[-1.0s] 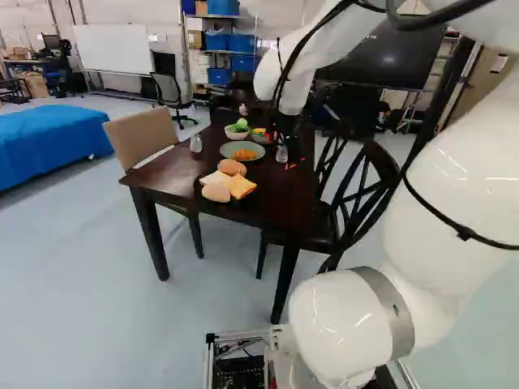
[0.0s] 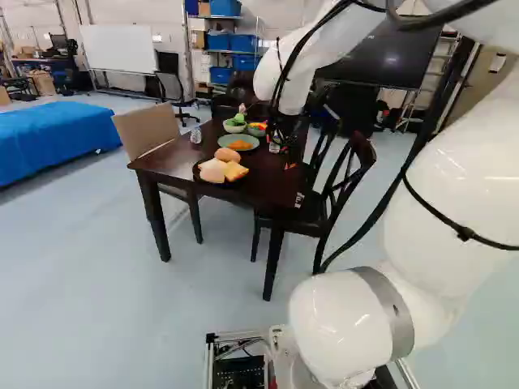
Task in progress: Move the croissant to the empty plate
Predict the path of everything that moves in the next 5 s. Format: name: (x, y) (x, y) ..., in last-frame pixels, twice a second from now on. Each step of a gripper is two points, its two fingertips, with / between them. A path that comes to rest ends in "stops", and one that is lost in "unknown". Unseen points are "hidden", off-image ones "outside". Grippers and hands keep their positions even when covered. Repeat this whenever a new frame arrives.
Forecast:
robot's right gripper: (273, 146)/(290, 171) (273, 146)/(290, 171) (273, 146)/(290, 172) (271, 148)/(289, 174) (267, 151)/(289, 176) (264, 156)/(289, 179) (262, 162)/(291, 180) (264, 169)/(295, 180) (266, 174)/(299, 179) (268, 177)/(303, 179) (270, 179)/(305, 178)

